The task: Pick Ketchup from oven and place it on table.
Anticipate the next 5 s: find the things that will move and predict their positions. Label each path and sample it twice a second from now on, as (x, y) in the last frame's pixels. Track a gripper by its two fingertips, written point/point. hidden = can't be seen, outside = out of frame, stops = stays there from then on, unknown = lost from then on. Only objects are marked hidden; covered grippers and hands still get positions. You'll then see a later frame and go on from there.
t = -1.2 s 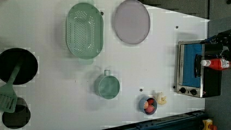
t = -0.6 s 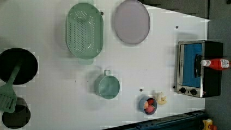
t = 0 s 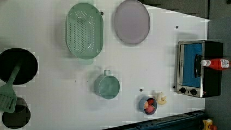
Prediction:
red ketchup bottle: (218, 64) (218, 64) (218, 64) (218, 64) (217, 65) (217, 64) (217, 63) hidden hidden (206, 53) (173, 60)
black robot gripper: outside outside outside outside (222, 57)/(221, 75) (221, 58)/(220, 73) (222, 58)/(220, 71) outside outside (201, 44)/(212, 58) (167, 52)/(180, 63)

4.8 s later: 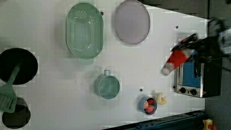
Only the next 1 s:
red ketchup bottle: (178, 59) (164, 62) (158, 66)
black robot gripper: (171, 51)/(186, 61) (160, 54)/(171, 65) (155, 59)/(164, 70)

